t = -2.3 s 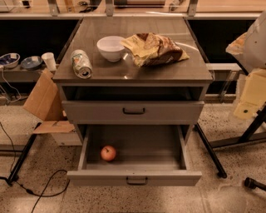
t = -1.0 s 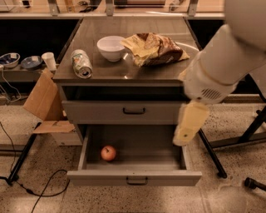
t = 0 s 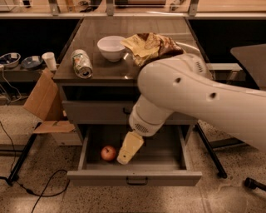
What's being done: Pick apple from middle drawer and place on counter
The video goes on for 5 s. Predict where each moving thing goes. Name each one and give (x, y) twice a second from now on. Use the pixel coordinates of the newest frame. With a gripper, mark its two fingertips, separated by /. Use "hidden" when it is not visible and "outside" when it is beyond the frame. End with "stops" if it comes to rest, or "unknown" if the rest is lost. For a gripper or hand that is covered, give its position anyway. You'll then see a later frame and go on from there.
robot gripper with yellow fingers: (121, 163)/(136, 106) (106, 164)/(123, 113) (98, 162)/(120, 117) (92, 158)/(121, 120) (87, 154)/(122, 124) (80, 147)/(122, 134) (76, 141)/(120, 139) (74, 142)/(117, 141) (72, 143)/(114, 144) (70, 146)/(111, 147) (73, 148)/(112, 149)

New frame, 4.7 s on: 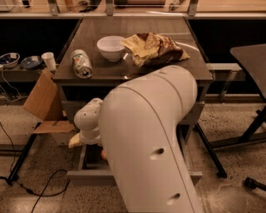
robot gripper with yellow fingers: (69, 147)/(109, 149) (74, 148)/(114, 150) (79, 150)/(117, 151) (83, 152)/(120, 152) (87, 153)/(123, 152) (89, 153)/(125, 152) (89, 154)/(124, 152) (92, 156)/(122, 155) (97, 157)/(117, 156) (100, 155)/(116, 155) (99, 151)/(116, 151)

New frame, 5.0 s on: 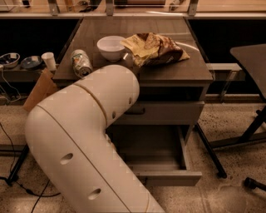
red apple: (108, 148) hidden hidden hidden (142, 126) (153, 120) (167, 111) (175, 105) (182, 102) (186, 96) (185, 88)
robot gripper with yellow fingers: (99, 151)/(116, 151) (104, 147)/(123, 147) (109, 143)/(130, 143) (120, 135)/(143, 136) (129, 129)/(154, 130) (140, 121)/(166, 124) (153, 112)/(180, 118) (162, 105)/(188, 112) (168, 101)/(194, 109) (172, 94)/(199, 103) (171, 86)/(198, 96)

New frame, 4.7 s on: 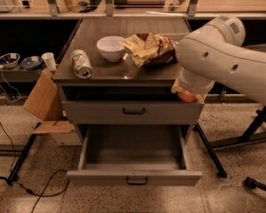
red apple: (187, 94) (184, 86) (182, 80) (183, 76) (183, 71) (183, 67) (183, 62) (186, 60) (188, 59) (189, 60) (192, 62)
robot gripper with yellow fingers: (173, 91)/(201, 101) (170, 83)/(197, 94) (169, 77)/(195, 89) (170, 72)/(195, 85) (170, 67)/(195, 80) (171, 62)/(194, 76) (171, 57)/(194, 71) (174, 56)/(196, 68) (176, 56)/(197, 68) (177, 56)/(198, 68) (180, 58)/(202, 70)

